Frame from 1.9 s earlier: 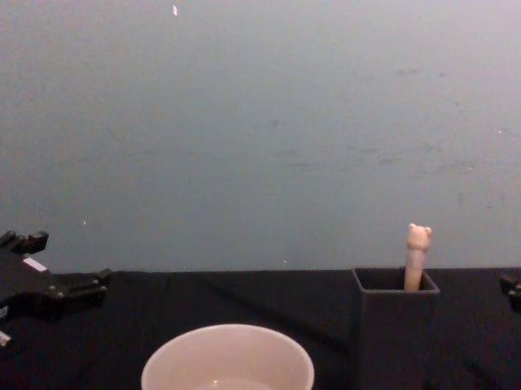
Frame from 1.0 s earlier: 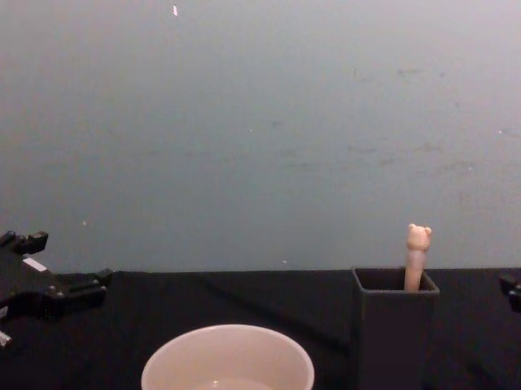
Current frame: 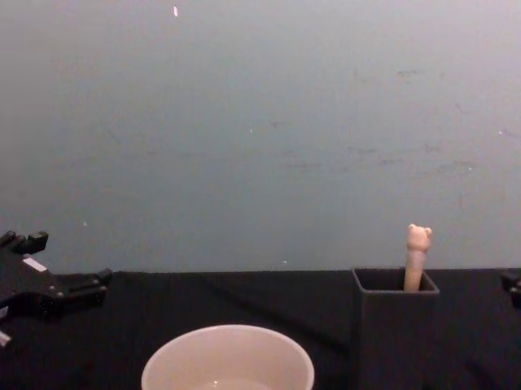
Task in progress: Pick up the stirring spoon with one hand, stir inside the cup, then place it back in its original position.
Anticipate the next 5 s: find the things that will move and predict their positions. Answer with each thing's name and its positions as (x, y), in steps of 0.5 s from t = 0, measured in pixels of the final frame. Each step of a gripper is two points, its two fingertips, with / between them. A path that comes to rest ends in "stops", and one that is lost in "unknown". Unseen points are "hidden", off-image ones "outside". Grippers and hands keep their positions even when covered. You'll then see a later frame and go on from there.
spoon with bear-shaped handle: (408, 318) (408, 318) (408, 318) (408, 318) (408, 318) (408, 318) (408, 318) (408, 318) (409, 314) (410, 307) (411, 300)
robot's right gripper: (510, 280)/outside (514, 276)/outside (482, 288)/outside (420, 281)/(466, 250) (394, 262)/(441, 240) (388, 253)/(436, 235) (388, 251)/(436, 234) (391, 250)/(432, 235) (403, 245)/(422, 239) (408, 244)/(419, 240) (408, 239)/(419, 236)

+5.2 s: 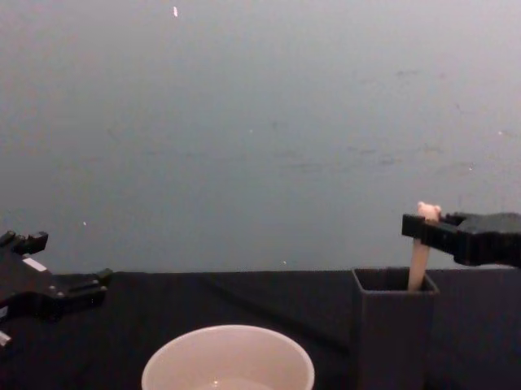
spoon with bear-shaped handle: (412, 297) (407, 245) (364, 212) (318, 205) (269, 286) (231, 323) (208, 323) (243, 312) (265, 330) (241, 347) (248, 324)
robot's right gripper: (411, 222)/(422, 219) (427, 157)/(438, 155) (405, 82)/(416, 83) (321, 122)/(332, 121) (265, 210)/(276, 204) (217, 259)/(229, 250) (188, 251)/(201, 244) (232, 240)/(245, 233) (259, 257)/(271, 250) (213, 278)/(225, 269) (194, 249)/(207, 242)

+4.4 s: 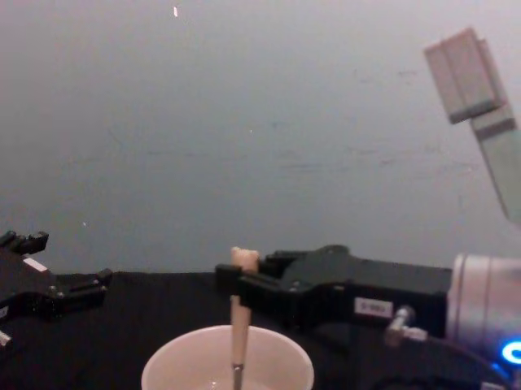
spoon with bear-shaped handle: (239, 352) (246, 329) (253, 305) (233, 314) (214, 322) (219, 315) (270, 310) (270, 338) (215, 343) (238, 319) (279, 307)
robot's right gripper: (226, 274)/(239, 266) (187, 257)/(200, 249) (240, 236)/(252, 230) (263, 250)/(274, 244) (204, 271)/(217, 262) (203, 240)/(216, 233) (268, 237)/(279, 230) (263, 273)/(274, 265) (202, 275)/(215, 266) (214, 239)/(227, 233) (272, 239)/(283, 232)

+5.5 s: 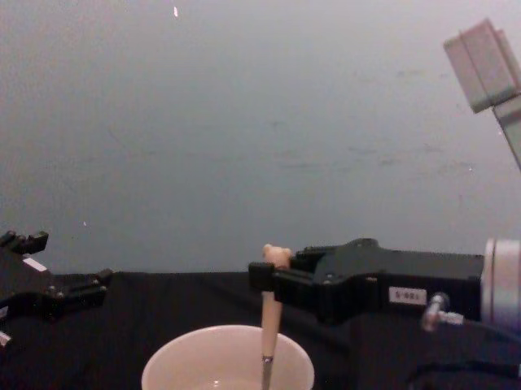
spoon with bear-shaped handle: (269, 345) (240, 317) (276, 255) (346, 192) (407, 178) (420, 207) (412, 249) (405, 291) (403, 303) (404, 307) (406, 312)
robot's right gripper: (257, 273)/(268, 265) (232, 242)/(245, 235) (280, 178)/(292, 177) (370, 110)/(380, 114) (437, 97)/(447, 101) (440, 134)/(450, 136) (425, 186)/(436, 186) (413, 224)/(424, 224) (409, 239)/(420, 239) stops

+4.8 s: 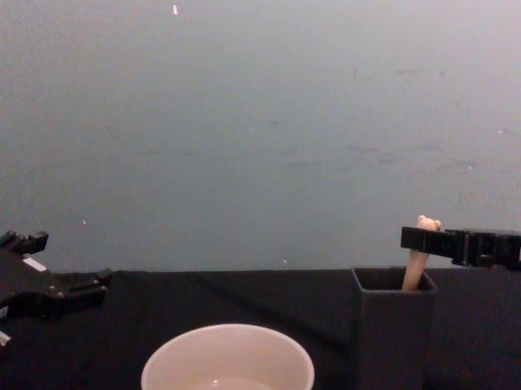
robot's right gripper: (410, 238)/(420, 237) (403, 237)/(423, 236) (391, 238)/(434, 236) (390, 236)/(437, 234) (450, 147)/(519, 136) (472, 276)/outside (476, 300)/outside stops

